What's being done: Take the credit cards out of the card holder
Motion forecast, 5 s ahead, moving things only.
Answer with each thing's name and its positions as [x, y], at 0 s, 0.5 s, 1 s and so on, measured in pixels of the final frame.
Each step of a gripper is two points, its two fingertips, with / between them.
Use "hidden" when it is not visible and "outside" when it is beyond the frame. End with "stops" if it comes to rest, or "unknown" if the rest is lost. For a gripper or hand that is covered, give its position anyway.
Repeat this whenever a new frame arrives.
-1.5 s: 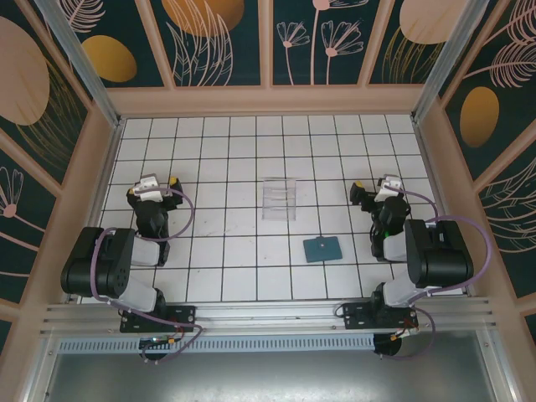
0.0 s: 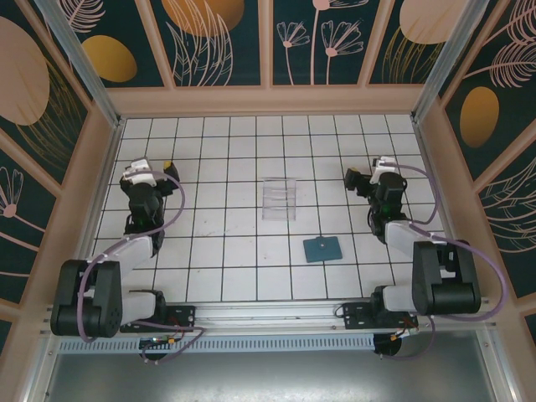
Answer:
teal card holder: [322, 249] [322, 249] [322, 249] [311, 252] [299, 256] [291, 258] [291, 258] [290, 258] [287, 259] [282, 259] [274, 257]
robot's left gripper: [135, 172]/[165, 163] [170, 176]/[197, 171] [182, 184]/[207, 180] [185, 188]/[210, 184] [187, 191]/[211, 187] [190, 192]/[213, 188] [194, 191]/[217, 187] [194, 194]/[217, 190] stops
robot's right gripper: [354, 169]/[381, 172] [335, 193]/[357, 202] [324, 227]/[346, 239] [300, 234]/[323, 242] [263, 233]/[286, 236] [262, 227]/[286, 229] [281, 241]/[306, 245] [281, 249]/[305, 255] [276, 247]/[300, 252] [277, 254]/[296, 257] [269, 253]/[283, 256]

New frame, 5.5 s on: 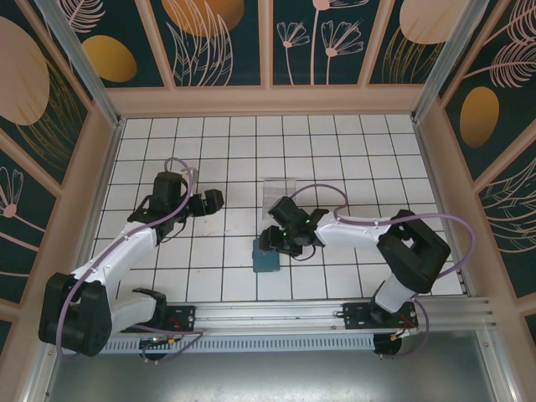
teal card holder: [265, 255] [265, 255] [265, 255] [266, 254] [269, 254] [271, 253] [273, 253] [274, 253] stops
robot's left gripper: [198, 200]/[220, 197] [227, 205]/[247, 206] [239, 211]/[254, 217] [240, 212]/[253, 220] [251, 219]/[259, 229] [265, 242]/[269, 252] [269, 249]/[271, 258] [273, 247]/[275, 257] [273, 246]/[275, 257] [274, 247]/[276, 257] [276, 249]/[277, 254]
robot's right gripper: [264, 246]/[280, 250] [274, 246]/[288, 249] [273, 243]/[283, 245] [272, 245]/[277, 246] [274, 245]/[276, 245] [280, 242]/[282, 242] [281, 241]/[282, 241] [281, 242]/[283, 242] stops

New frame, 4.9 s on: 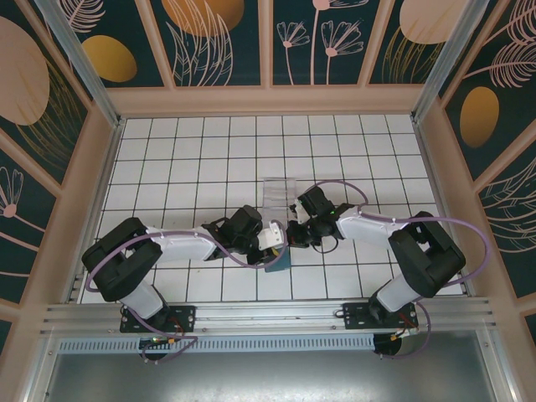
robot's left gripper: [276, 249]/[277, 255] [273, 245]/[274, 249] [265, 241]/[268, 248] [260, 236]/[266, 244] [258, 217]/[269, 222] [264, 235]/[278, 236] [263, 241]/[279, 244] [262, 243]/[269, 244] [267, 247]/[268, 247] stops
robot's right gripper: [285, 244]/[285, 244] [288, 241]/[289, 241] [289, 241]/[291, 241] [292, 241]/[297, 242] [293, 236]/[300, 237] [296, 236]/[303, 237] [299, 235]/[308, 237] [299, 236]/[308, 238] [293, 235]/[302, 236] [280, 233]/[290, 234] [276, 242]/[286, 242]

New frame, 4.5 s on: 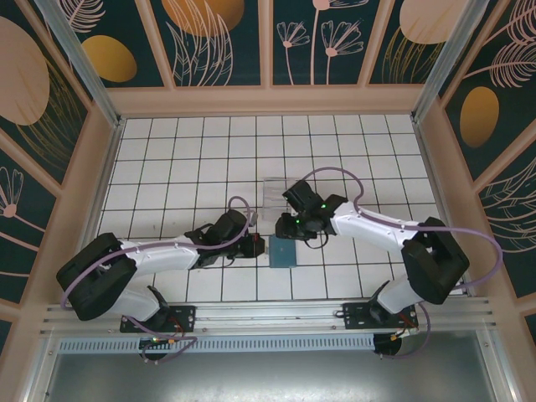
teal card holder: [282, 251] [284, 251] [285, 251] [286, 251] [285, 252] [284, 252] [279, 251] [274, 251] stops
black credit card: hidden hidden hidden hidden hidden hidden [277, 251] [276, 251] [269, 246] stops
robot's left gripper: [264, 246]/[264, 246] [264, 249]/[264, 249] [263, 251]/[263, 251] [262, 251]/[262, 251] [262, 251]/[262, 251] [258, 248]/[258, 248] [252, 245]/[252, 245] [250, 245]/[250, 245] [242, 241]/[243, 241] [235, 246]/[236, 246] [234, 248]/[234, 248]
robot's right gripper: [280, 233]/[290, 234] [276, 242]/[286, 242] [272, 245]/[289, 244] [275, 244]/[293, 242] [278, 243]/[292, 241] [278, 241]/[292, 239] [279, 239]/[294, 237] [281, 238]/[296, 236] [286, 236]/[289, 237] [283, 229]/[291, 229] [296, 238]/[307, 238]

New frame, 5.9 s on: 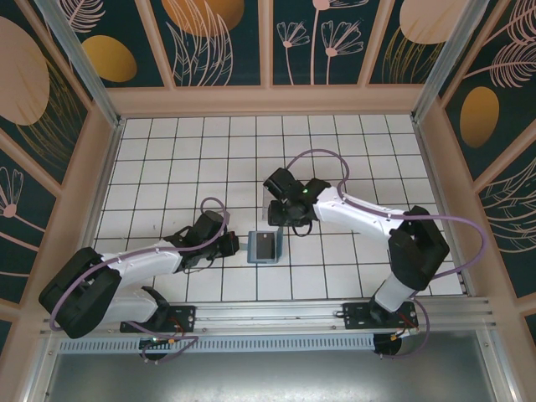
robot's left gripper: [236, 243]/[237, 243] [236, 243]/[237, 243] [235, 231]/[244, 230] [251, 235]/[259, 235] [250, 243]/[258, 243] stops
robot's right gripper: [275, 219]/[288, 219] [263, 231]/[273, 232] [278, 240]/[285, 241] [280, 240]/[286, 241] [276, 239]/[282, 240] [274, 241]/[280, 243] stops

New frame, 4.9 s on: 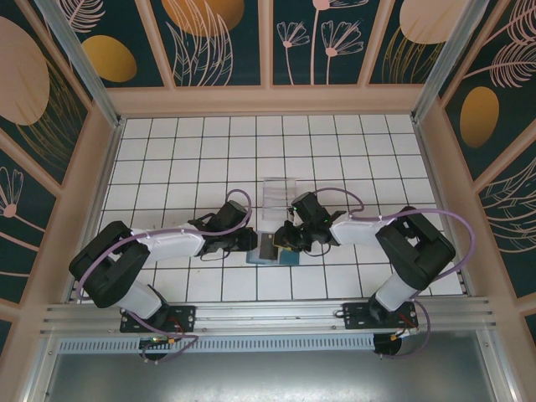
teal card holder: [273, 249] [272, 248] [270, 247] [265, 245] [260, 246] [256, 246] stops
black credit card: [269, 246] [267, 246] [267, 246] [270, 244] [277, 242] [283, 220] [281, 205] [279, 198] [278, 184] stops
robot's left gripper: [251, 242]/[254, 242] [251, 242]/[254, 242] [249, 242]/[252, 242] [240, 242]/[243, 242] [234, 244]/[237, 244] [231, 239]/[235, 239] stops
robot's right gripper: [275, 243]/[280, 245] [272, 243]/[277, 245] [274, 243]/[276, 244] [279, 241]/[279, 241] [283, 239]/[283, 239] [289, 218]/[289, 218] [287, 203]/[287, 203] [281, 194]/[281, 194] [280, 181]/[281, 181] [280, 180]/[281, 179] [280, 185]/[280, 184]

